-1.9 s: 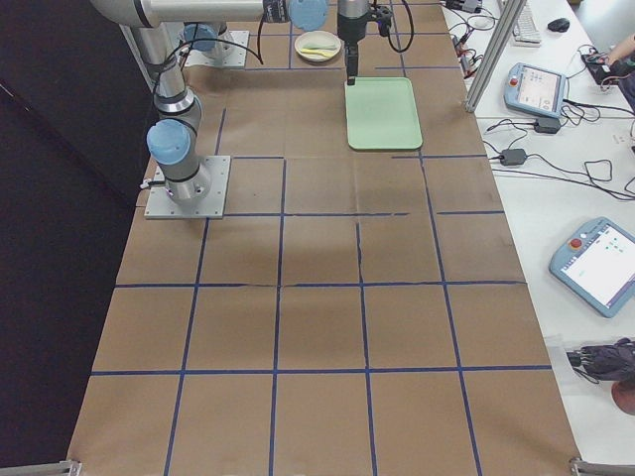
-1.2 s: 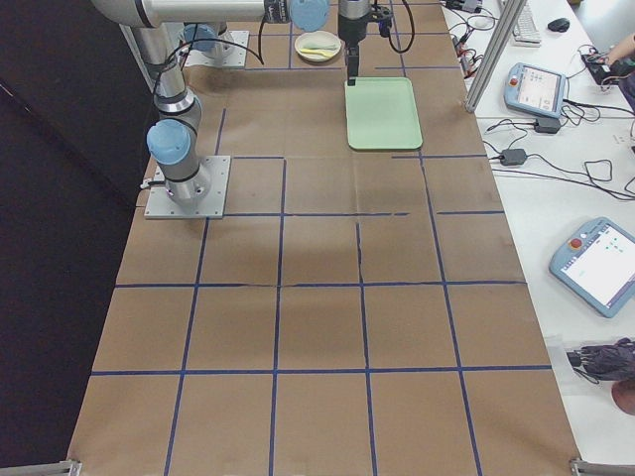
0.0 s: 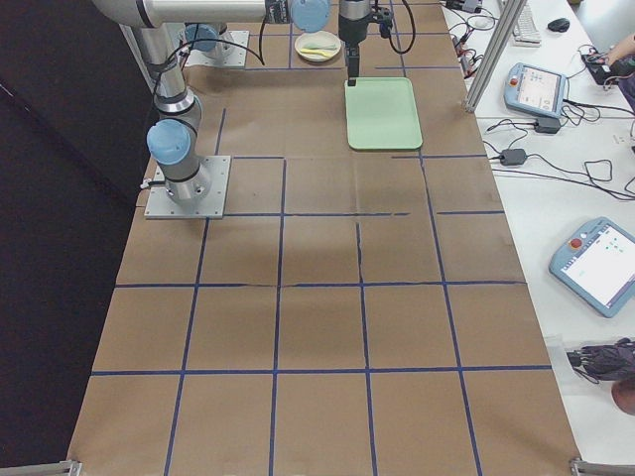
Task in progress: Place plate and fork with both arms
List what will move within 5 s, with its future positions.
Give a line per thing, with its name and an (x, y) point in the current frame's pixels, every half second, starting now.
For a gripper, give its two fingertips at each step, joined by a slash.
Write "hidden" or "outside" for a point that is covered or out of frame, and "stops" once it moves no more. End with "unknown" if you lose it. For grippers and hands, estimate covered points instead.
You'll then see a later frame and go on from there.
robot's left gripper: outside outside outside (326, 7)/(322, 11) (328, 22)/(323, 23) (324, 31)/(318, 30) (323, 35)/(318, 33) (321, 37)/(319, 36) (320, 36)/(320, 36) (322, 35)/(321, 35) (326, 33)/(326, 33)

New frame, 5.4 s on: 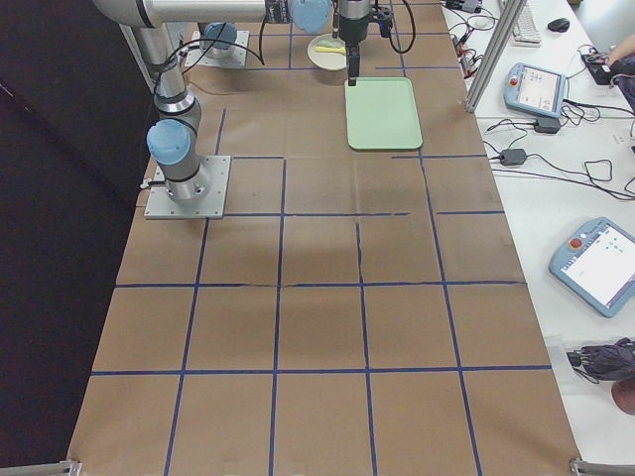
white round plate: (330, 52) (352, 69) (370, 84) (378, 95) (386, 105) stops
yellow plastic fork: (332, 50) (354, 68) (372, 85) (379, 97) (386, 108) stops
pale green spoon: (333, 45) (354, 63) (372, 79) (379, 90) (385, 101) stops
robot's left gripper: (334, 38)/(334, 38) (350, 50)/(350, 50) (370, 71)/(370, 72) (381, 86)/(381, 86) (381, 89)/(381, 90) (373, 63)/(376, 68) (355, 18)/(356, 28) outside outside outside outside
robot's right gripper: (350, 67)/(352, 86) (350, 67)/(352, 86) (350, 67)/(352, 86) (351, 66)/(352, 85) (351, 66)/(352, 85) (351, 66)/(352, 85) (354, 66)/(355, 85) (366, 64)/(369, 84) (380, 59)/(383, 76) (388, 64)/(390, 80) (388, 80)/(389, 95)

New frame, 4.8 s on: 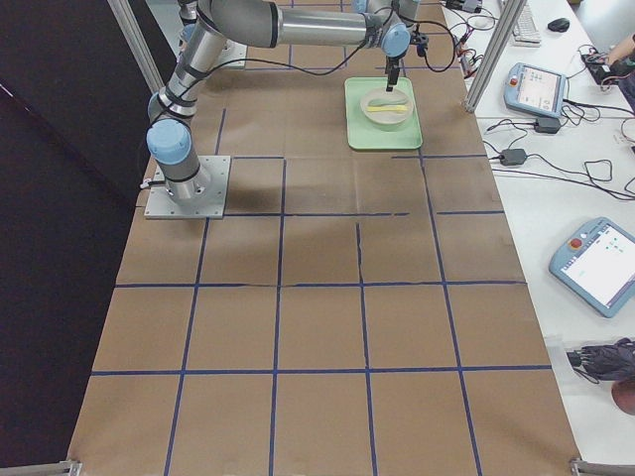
robot's right gripper: (388, 74)/(389, 90) (388, 87)/(389, 102) (388, 95)/(389, 108) (387, 101)/(387, 109) (385, 104)/(385, 112) (384, 107)/(384, 114) (384, 107)/(384, 114) (383, 109)/(384, 115) (385, 109)/(385, 113) (387, 108)/(387, 111) (388, 102)/(389, 105)

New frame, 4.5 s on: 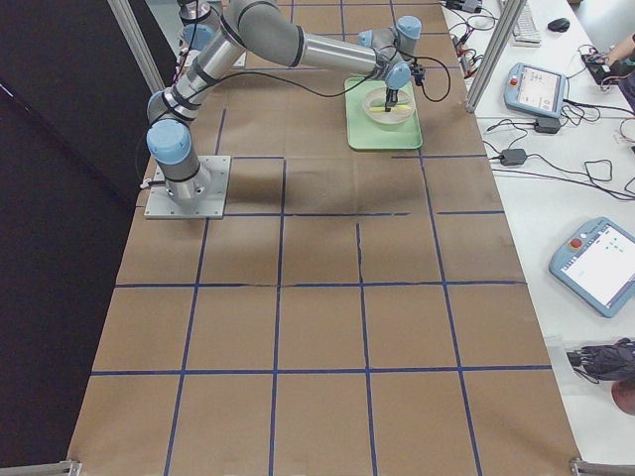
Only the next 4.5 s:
yellow plastic fork: (391, 108) (389, 102) (388, 95) (385, 109) (384, 125) (387, 134) (388, 138) stops
robot's right gripper: (387, 108)/(387, 111) (388, 102)/(389, 105) (385, 93)/(386, 95) (382, 105)/(382, 108) (382, 128)/(382, 131) (384, 136)/(384, 139) (385, 133)/(385, 140) (382, 112)/(383, 130) (371, 100)/(373, 119) (348, 71)/(349, 91)

